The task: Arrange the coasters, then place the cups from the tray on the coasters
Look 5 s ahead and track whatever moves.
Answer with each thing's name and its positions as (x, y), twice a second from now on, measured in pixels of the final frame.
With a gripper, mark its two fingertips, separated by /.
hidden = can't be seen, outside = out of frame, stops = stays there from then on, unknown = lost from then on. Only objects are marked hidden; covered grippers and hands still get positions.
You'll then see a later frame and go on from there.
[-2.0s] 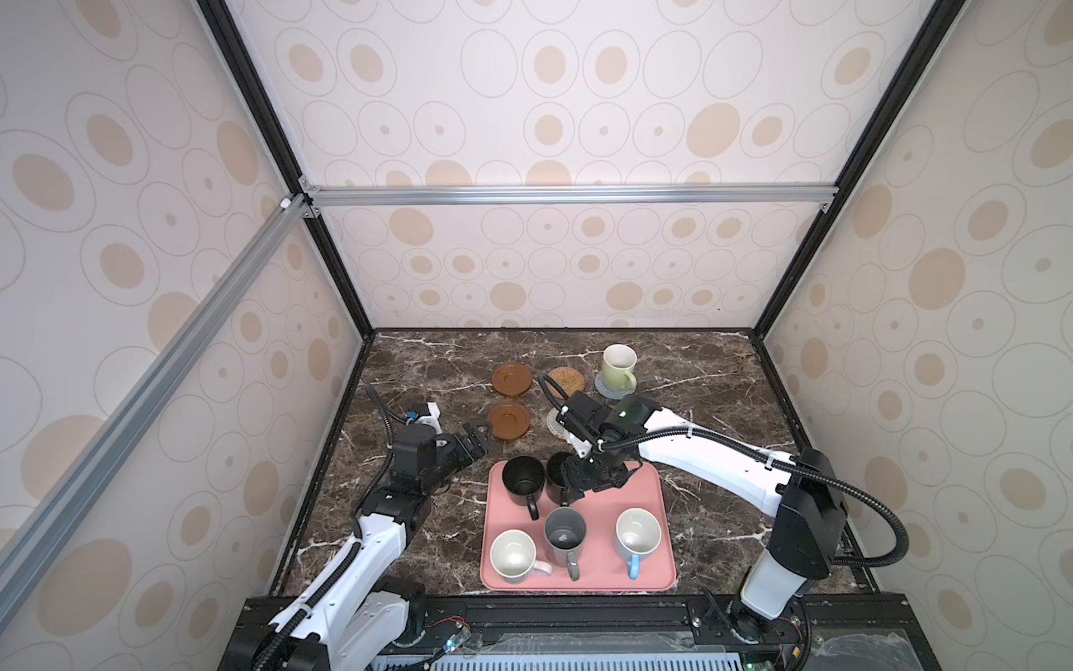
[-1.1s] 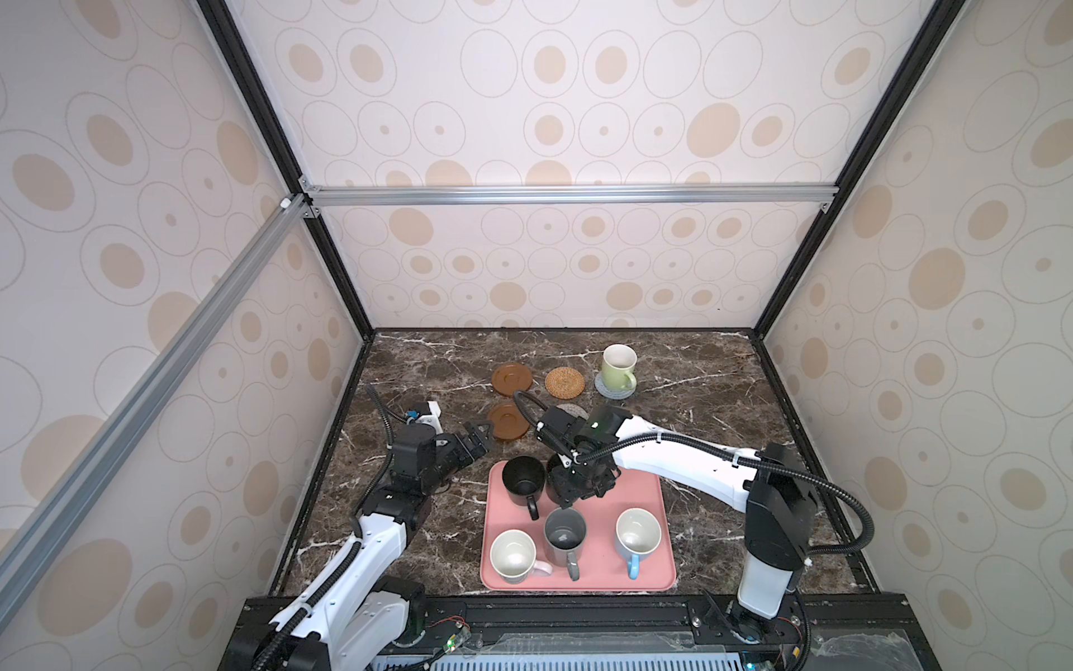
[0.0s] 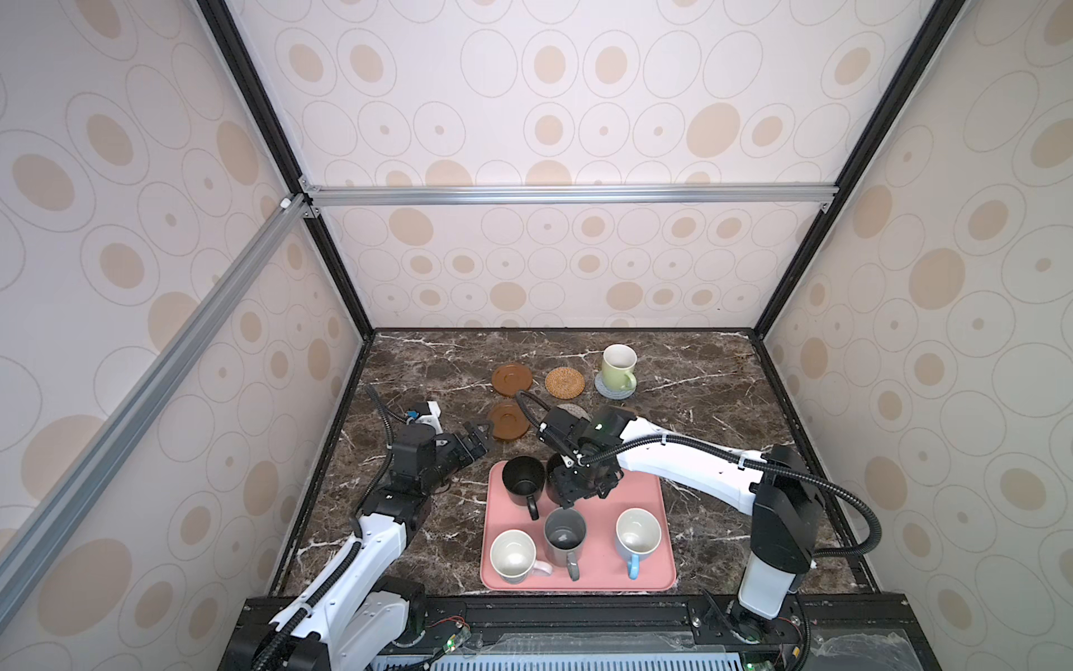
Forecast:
robot's right gripper: (558, 499)/(586, 488) (560, 500)/(589, 490) (574, 496)/(603, 484) (588, 493)/(617, 483) (578, 495)/(603, 486) (580, 499)/(600, 491) (580, 496)/(595, 490) (581, 491)/(596, 484) stops

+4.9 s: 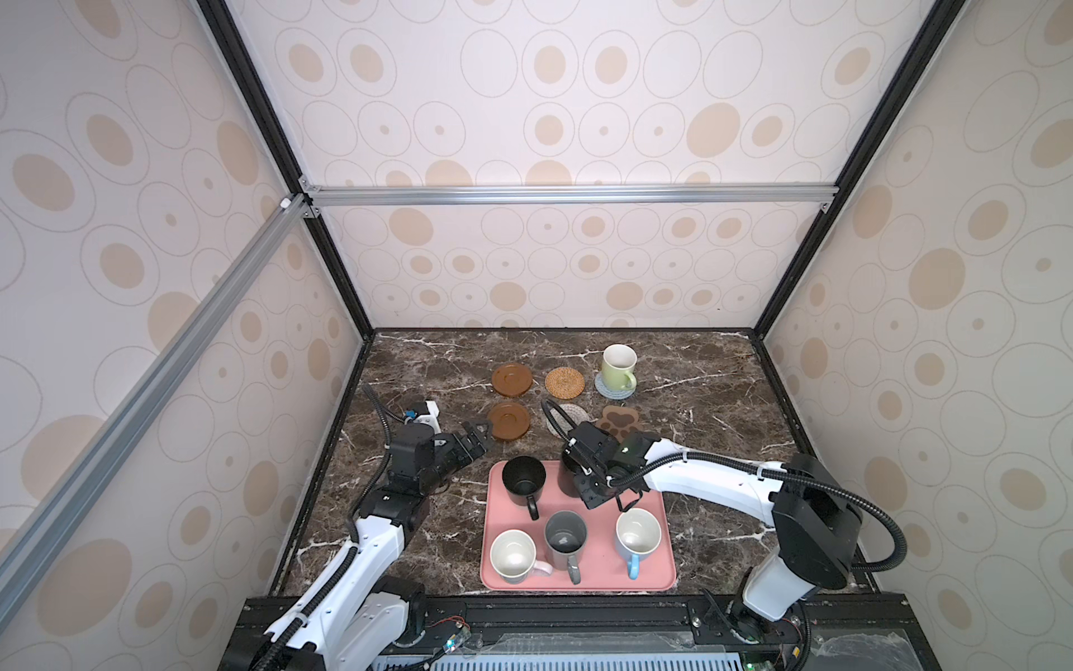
tall black mug: (575, 473) (577, 463) (570, 447) (565, 420) (565, 388) (568, 368) stops
robot's right gripper: (586, 489)/(592, 486) (587, 478)/(593, 475) (580, 461)/(586, 457) (575, 430)/(581, 427) (574, 399)/(579, 396) (576, 375)/(582, 372) (575, 369)/(580, 367) (573, 371)/(578, 369) (572, 375)/(577, 373) (572, 378)/(580, 374) (574, 378)/(587, 372)

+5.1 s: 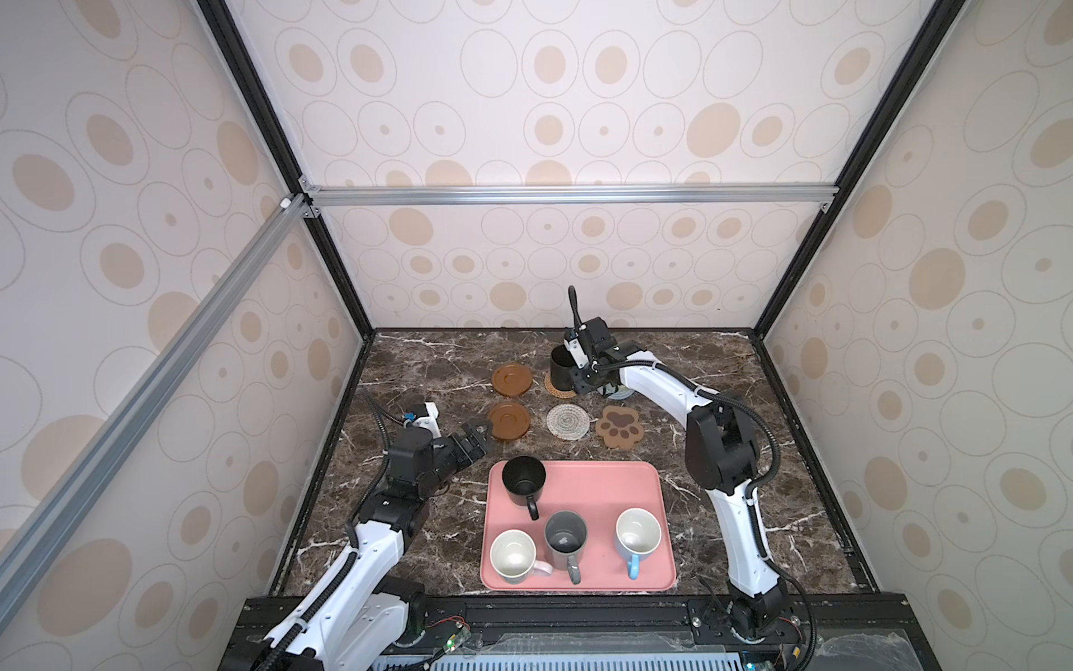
robot's left gripper: (461, 442)/(491, 423) (461, 442)/(490, 424) (461, 446)/(491, 427) (460, 434)/(493, 417) (483, 446)/(524, 436) (509, 482)/(550, 476) (514, 501)/(555, 497) (513, 503)/(551, 498) (512, 504)/(545, 498) (513, 504)/(539, 500) (511, 505)/(533, 502)
robot's right gripper: (575, 378)/(588, 372) (580, 377)/(595, 370) (593, 375)/(610, 368) (610, 394)/(628, 388) (623, 407)/(642, 401) (627, 419)/(646, 414) (628, 423)/(647, 419) stops

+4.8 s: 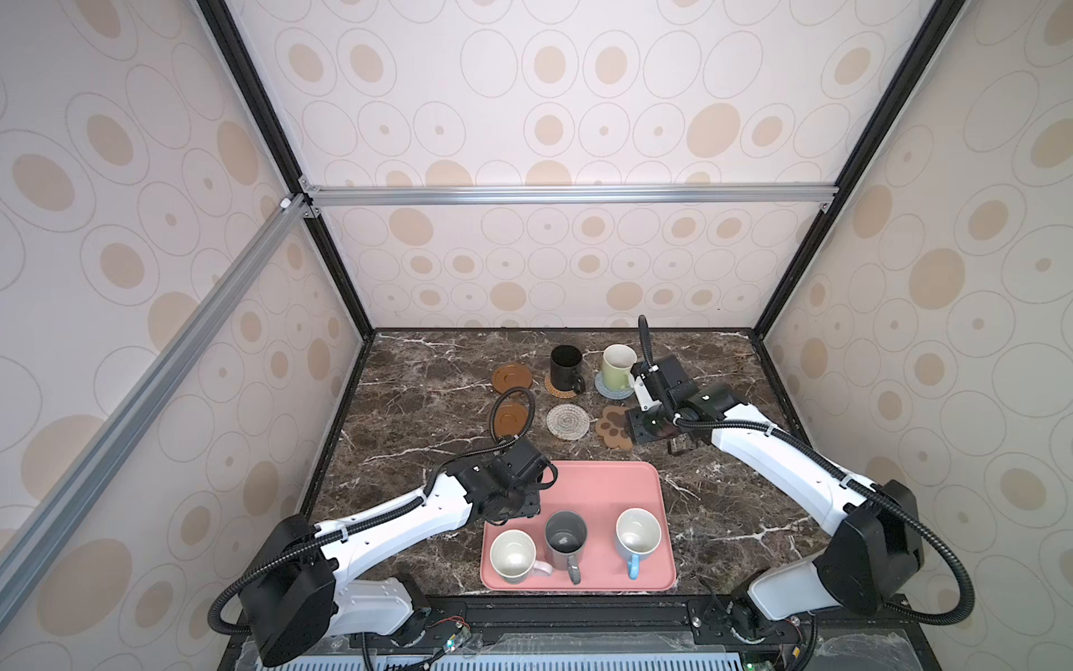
robot's left gripper: (513, 504)/(535, 500) (514, 505)/(531, 502) (519, 503)/(527, 503) (518, 503)/(525, 502) (515, 501)/(523, 500) (520, 489)/(527, 487) (514, 447)/(521, 444) (513, 405)/(520, 403) (513, 383)/(520, 381) stops
robot's right gripper: (625, 426)/(644, 422) (625, 427)/(644, 423) (625, 426)/(644, 423) (625, 426)/(644, 423) (625, 426)/(644, 423) (626, 427)/(645, 423) (635, 433)/(654, 428) (638, 437)/(657, 432) stops

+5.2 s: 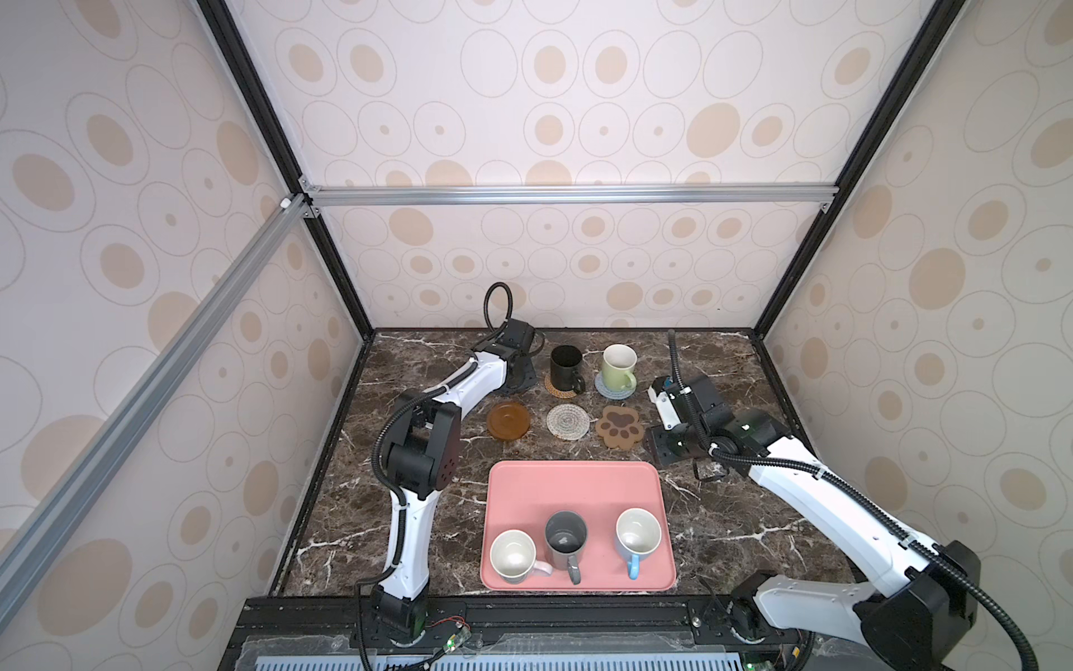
robot's left gripper: (515, 384)/(521, 382) (515, 383)/(522, 381) (514, 381)/(526, 377) (517, 381)/(530, 377) (519, 381)/(533, 377) (521, 378)/(536, 374) (520, 381)/(535, 376) (511, 381)/(528, 375) (499, 382)/(520, 376) (484, 388)/(523, 379) (476, 395)/(514, 384)
robot's right gripper: (644, 442)/(663, 437) (644, 443)/(663, 438) (644, 443)/(663, 438) (643, 443)/(663, 438) (643, 444)/(663, 439) (643, 444)/(663, 439) (644, 444)/(663, 439) (647, 441)/(667, 437) (656, 458)/(676, 456) (661, 500)/(682, 503) (635, 540)/(660, 540)

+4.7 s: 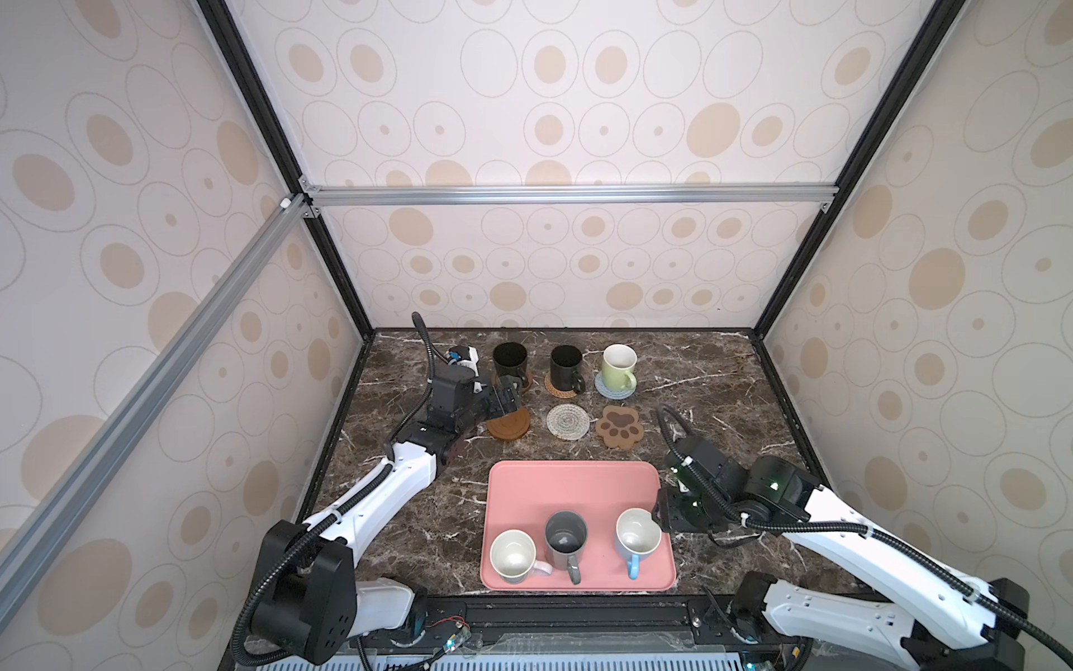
light blue mug with white interior: (637, 535) (637, 535) (637, 535) hidden hidden hidden hidden hidden hidden (622, 485) (625, 458)
robot's left gripper: (481, 391)/(519, 381) (474, 397)/(512, 386) (472, 401)/(509, 389) stops
robot's right gripper: (650, 515)/(673, 517) (629, 550)/(655, 549) (623, 559)/(649, 557) (620, 562)/(646, 559) (624, 554)/(648, 552) (629, 537)/(646, 536) (627, 525)/(639, 524) (622, 519)/(629, 518) (623, 516)/(628, 514) (626, 507)/(631, 505) (634, 479)/(639, 477)

